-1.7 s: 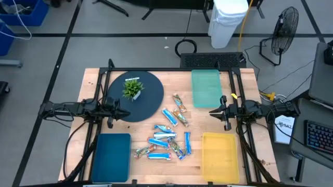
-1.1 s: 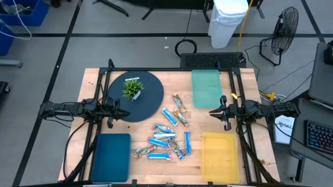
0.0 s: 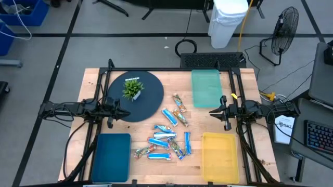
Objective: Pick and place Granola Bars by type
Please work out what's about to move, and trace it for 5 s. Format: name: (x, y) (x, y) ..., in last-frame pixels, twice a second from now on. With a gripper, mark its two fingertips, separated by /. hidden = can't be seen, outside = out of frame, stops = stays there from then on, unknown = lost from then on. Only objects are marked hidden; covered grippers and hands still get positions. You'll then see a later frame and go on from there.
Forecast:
robot's right gripper: (209, 115)/(209, 114) (209, 115)/(209, 114) (209, 115)/(209, 114) (209, 115)/(209, 113) (210, 113)/(210, 112) (210, 111)/(210, 110) (209, 107)/(209, 106) (205, 98)/(206, 97) (182, 94)/(186, 89) (177, 98)/(182, 93) (176, 103)/(181, 98)

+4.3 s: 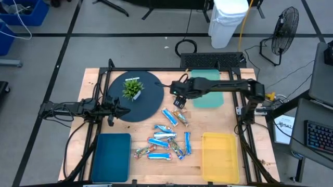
granola bar with blue and tan wrapper: (180, 103) (180, 103) (180, 103) hidden (175, 100) (177, 103) (187, 112) (200, 127) (200, 122) (194, 106) (199, 90)
robot's right gripper: (181, 97)/(185, 90) (174, 102)/(179, 97) (177, 103)/(181, 99) (179, 102)/(181, 101) (173, 98)/(173, 98) (176, 102)/(176, 101) (187, 112)/(187, 112) (200, 128)/(200, 128) (197, 123)/(197, 122) (193, 109)/(193, 109) (198, 86)/(198, 86)

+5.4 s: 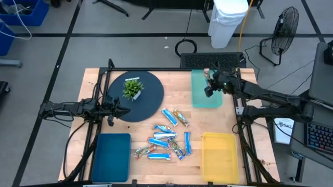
granola bar with blue and tan wrapper: (208, 78) (210, 80) (211, 83) (210, 86) (208, 89) stops
robot's left gripper: (130, 110)/(130, 111) (130, 110)/(130, 111) (130, 110)/(130, 111) (130, 110)/(130, 111) (130, 109)/(129, 109) (130, 110)/(130, 111) (139, 119)/(139, 121) (150, 123)/(151, 131) (155, 123)/(156, 129) (156, 124)/(157, 124) (158, 120)/(158, 120)
robot's right gripper: (208, 79)/(208, 79) (212, 83)/(212, 83) (211, 84)/(213, 83) (210, 84)/(214, 82) (195, 101)/(196, 96) (198, 117)/(196, 111) (198, 116)/(196, 111) (196, 113)/(195, 107) stops

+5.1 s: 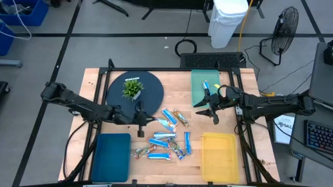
granola bar with blue wrapper: (166, 124) (168, 117) (168, 116) (173, 111) (174, 111) (174, 111) (174, 111) (178, 112) (190, 107) (198, 100) (204, 93)
robot's left gripper: (157, 118)/(157, 118) (159, 111)/(159, 111) (160, 109)/(160, 109) (167, 109)/(166, 109) (167, 109)/(167, 109) (167, 109)/(167, 109) (164, 105)/(163, 106) (147, 111)/(143, 114) (136, 106)/(133, 109) (137, 102)/(137, 105) (134, 104)/(135, 107)
robot's right gripper: (195, 112)/(194, 106) (189, 115)/(187, 109) (187, 108)/(187, 102) (180, 112)/(181, 105) (176, 114)/(177, 107) (175, 112)/(175, 111) (175, 112)/(175, 112) (177, 111)/(177, 111) (193, 103)/(193, 103) (198, 98)/(198, 98) (199, 93)/(199, 93)

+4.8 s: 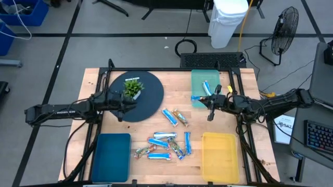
granola bar with blue wrapper: (199, 98) (211, 85) (210, 83) (209, 82) (208, 83) (207, 84) (207, 84) (206, 85) (204, 85) (200, 87) (195, 88)
robot's right gripper: (198, 97)/(198, 97) (208, 80)/(208, 80) (208, 72)/(208, 72) (205, 82)/(205, 82) (204, 85)/(204, 84) (202, 85)/(205, 82) (200, 84)/(204, 80) (200, 93)/(203, 88) (201, 89)/(205, 85) (196, 93)/(199, 88) (186, 119)/(185, 112)

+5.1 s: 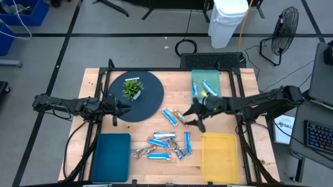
granola bar with tan wrapper: (181, 118) (181, 117) (181, 117) (181, 116) (181, 116) (181, 111) (189, 99) (196, 88) (202, 74) (207, 70) (209, 75)
robot's right gripper: (184, 123)/(183, 115) (183, 122)/(185, 115) (183, 123)/(186, 117) (184, 122)/(186, 118) (186, 120)/(186, 120) (186, 115)/(186, 115) (195, 102)/(195, 102) (203, 92)/(203, 92) (206, 82)/(206, 82) (214, 76)/(215, 76) (211, 84)/(211, 84)

